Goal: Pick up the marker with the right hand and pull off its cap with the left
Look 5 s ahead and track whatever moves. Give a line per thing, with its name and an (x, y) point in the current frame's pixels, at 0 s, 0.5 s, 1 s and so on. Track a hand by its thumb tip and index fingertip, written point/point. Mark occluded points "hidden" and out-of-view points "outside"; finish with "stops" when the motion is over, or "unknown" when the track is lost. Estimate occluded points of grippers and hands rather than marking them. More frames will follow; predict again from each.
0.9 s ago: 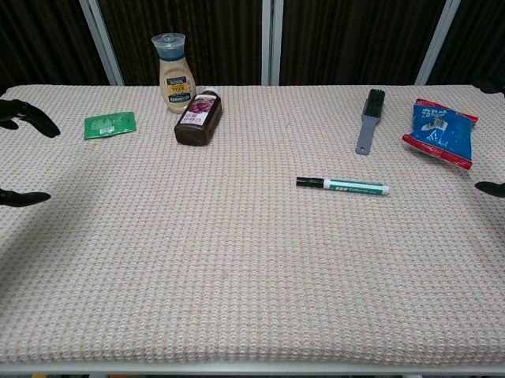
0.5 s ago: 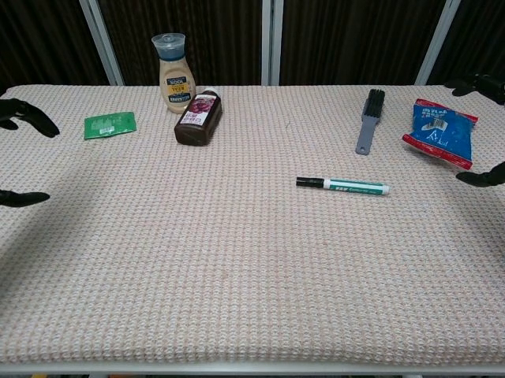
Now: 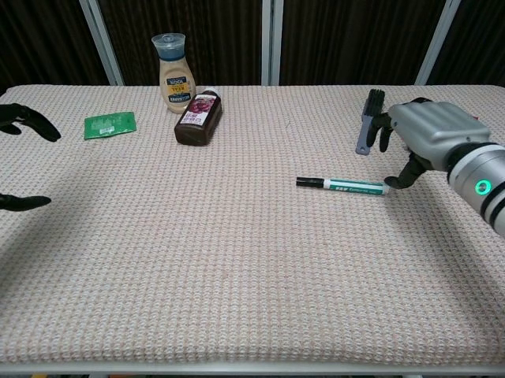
green and white marker: (347, 186) (347, 186) (347, 186) (347, 187) (347, 183) (342, 172) (321, 147) (286, 146) (264, 146) (253, 146) (244, 149)
black marker cap: (310, 182) (310, 182) (310, 182) (311, 183) (311, 187) (305, 175) (282, 149) (246, 149) (224, 149) (213, 149) (204, 151)
left robot hand: (51, 200)/(60, 138) (53, 200)/(62, 139) (51, 206)/(61, 145) (54, 210)/(65, 149) (57, 212)/(68, 151) (68, 211)/(79, 153) (104, 193)/(116, 144) (167, 160)/(174, 126) (191, 160)/(193, 135) (196, 164)/(195, 140) (202, 162)/(199, 141)
right robot hand: (384, 180)/(368, 146) (361, 198)/(349, 173) (354, 197)/(345, 180) (355, 198)/(347, 182) (355, 192)/(348, 178) (350, 180)/(344, 166) (330, 156)/(324, 142) (295, 154)/(289, 140) (273, 156)/(267, 141) (262, 156)/(257, 141) (253, 158)/(247, 143)

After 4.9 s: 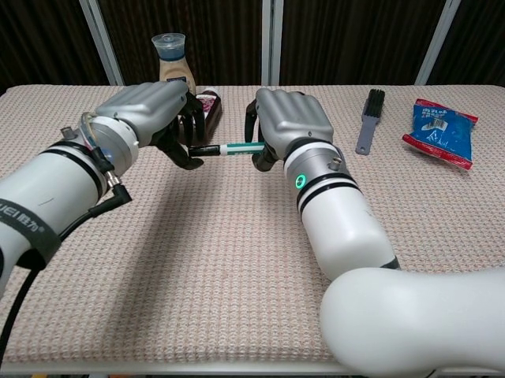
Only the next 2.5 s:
green and white marker: (245, 148) (241, 150) (238, 152) (244, 154) (275, 160) (298, 183)
black marker cap: (204, 150) (200, 151) (198, 153) (196, 154) (181, 155) (167, 198)
left robot hand: (203, 162)/(200, 140) (200, 162)/(195, 144) (198, 162)/(191, 148) (196, 162)/(186, 150) (182, 165)/(171, 153) (167, 200)/(166, 164)
right robot hand: (253, 158)/(248, 143) (249, 160)/(244, 145) (247, 162)/(242, 147) (252, 162)/(248, 147) (279, 169)/(275, 154) (301, 191)/(293, 169)

